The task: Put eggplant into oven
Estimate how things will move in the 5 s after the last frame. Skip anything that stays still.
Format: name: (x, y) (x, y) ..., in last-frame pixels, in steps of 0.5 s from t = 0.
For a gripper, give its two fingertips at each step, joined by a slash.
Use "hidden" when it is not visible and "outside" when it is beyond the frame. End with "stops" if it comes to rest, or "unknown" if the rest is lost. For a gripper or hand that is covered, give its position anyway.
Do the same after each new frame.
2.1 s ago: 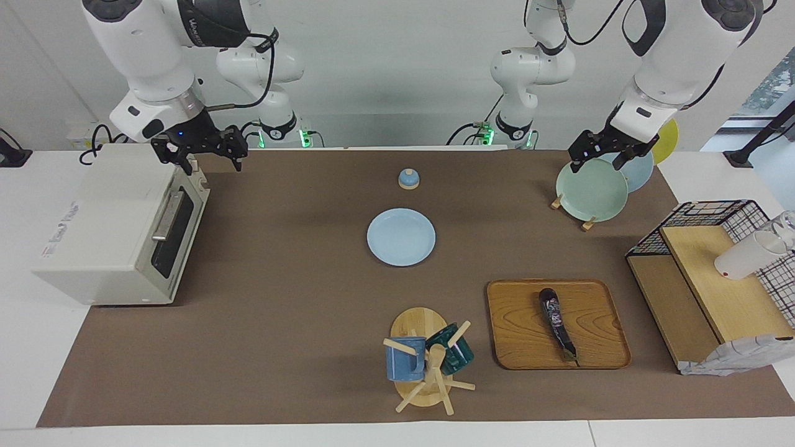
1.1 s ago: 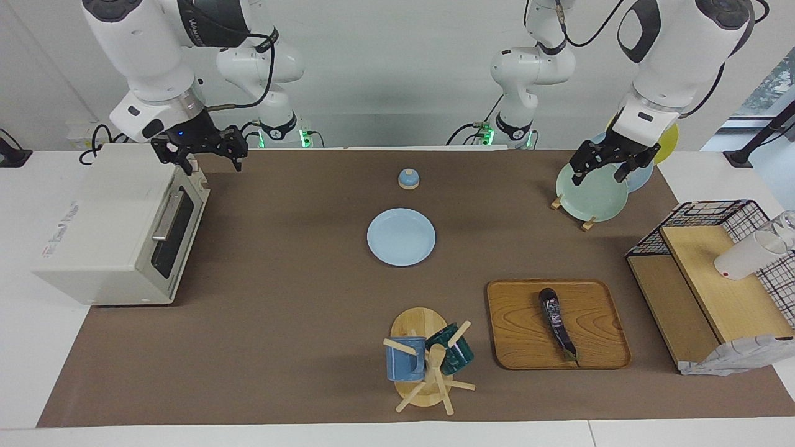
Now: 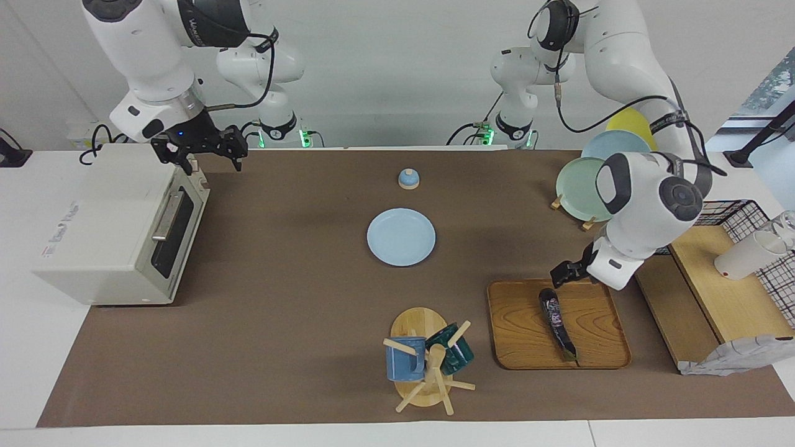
dark purple eggplant: (558, 324) (558, 324) (558, 324) (561, 321) (549, 273) (446, 227) (416, 229) (401, 236) stops
oven door with glass window: (176, 235) (176, 235) (176, 235) (176, 235) (176, 235) (176, 235) (176, 235) (176, 235) (177, 235) (184, 237) (200, 243)
robot's left gripper: (558, 290)/(592, 285) (541, 306)/(575, 304) (539, 306)/(564, 305) (547, 303)/(562, 303) (519, 237)/(535, 235) (423, 213)/(439, 213) (396, 223)/(411, 223) (386, 227)/(400, 226) (388, 229)/(406, 229) (426, 222)/(460, 221) (515, 224)/(551, 223)
robot's right gripper: (191, 171)/(237, 168) (191, 171)/(237, 168) (191, 171)/(237, 168) (191, 171)/(236, 168) (194, 182)/(233, 179) (195, 199)/(198, 199) (177, 210)/(177, 210) (172, 220)/(172, 220) (174, 221)/(175, 221) (185, 224)/(186, 224) (229, 242)/(229, 242)

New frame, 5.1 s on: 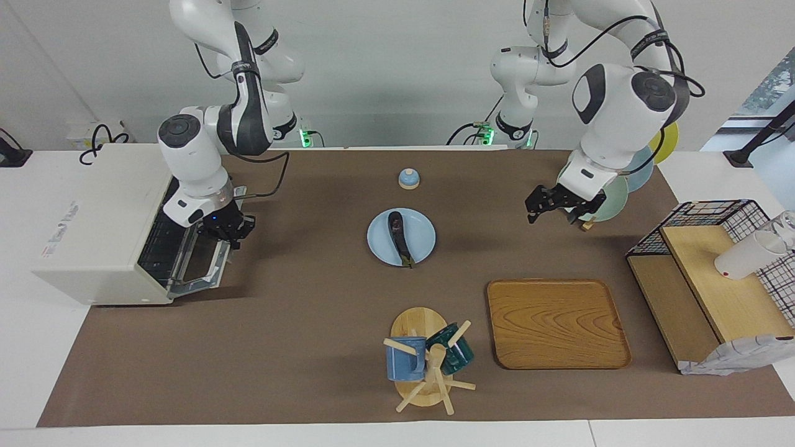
dark purple eggplant: (399, 237) (399, 237) (399, 237) (399, 237) (399, 237) (399, 237) (399, 237) (398, 237) (391, 239) (315, 249) (245, 247)
light blue plate: (401, 236) (401, 236) (401, 236) (401, 236) (401, 236) (401, 236) (401, 236) (401, 236) (393, 239) (321, 249) (251, 247)
robot's left gripper: (532, 222)/(568, 222) (573, 204)/(612, 203) (578, 172)/(620, 171) stops
robot's right gripper: (235, 246)/(235, 246) (250, 261)/(250, 260) (257, 260)/(257, 260) (349, 231)/(366, 231) (426, 207)/(447, 207) (434, 225)/(454, 225) (427, 233)/(446, 232) (427, 237)/(437, 236) (426, 232)/(426, 232) (375, 243)/(376, 243) (286, 246)/(287, 246)

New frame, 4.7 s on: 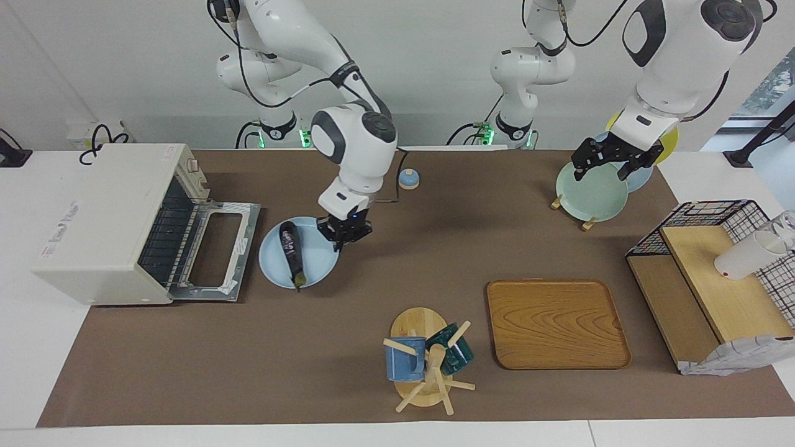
dark purple eggplant: (292, 252) (225, 245) (212, 238) (182, 234) (167, 232) stops
light blue plate: (299, 252) (231, 245) (216, 238) (184, 234) (171, 233) stops
robot's right gripper: (341, 250)/(342, 250) (269, 243)/(270, 244) (242, 228)/(243, 228) (218, 230)/(219, 230) (209, 230)/(210, 230) (211, 226)/(221, 226) (250, 235)/(252, 235) (261, 251)/(261, 251) (258, 250)/(258, 250) (253, 250)/(253, 250) (251, 247)/(251, 247)

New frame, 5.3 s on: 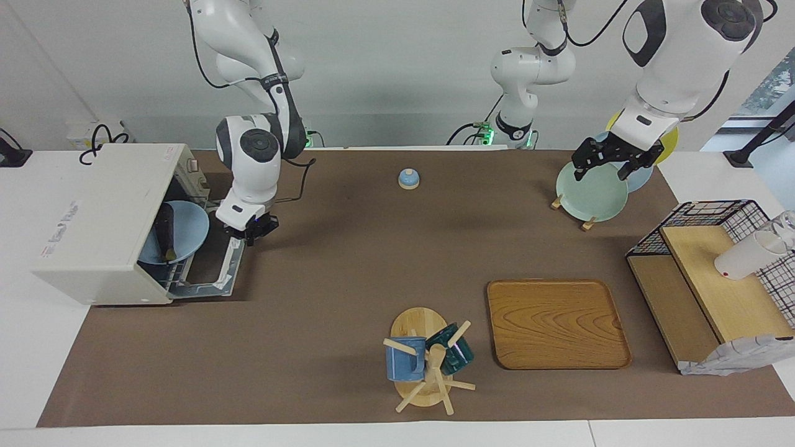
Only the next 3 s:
light blue plate: (171, 232) (162, 231) (151, 233) stops
oven door with glass window: (212, 248) (201, 242) (181, 236) stops
robot's right gripper: (244, 240)/(244, 240) (220, 227)/(220, 227) (173, 214)/(173, 214) (173, 209)/(176, 208) (211, 176)/(228, 173) (196, 164)/(236, 158) (183, 166)/(228, 160)

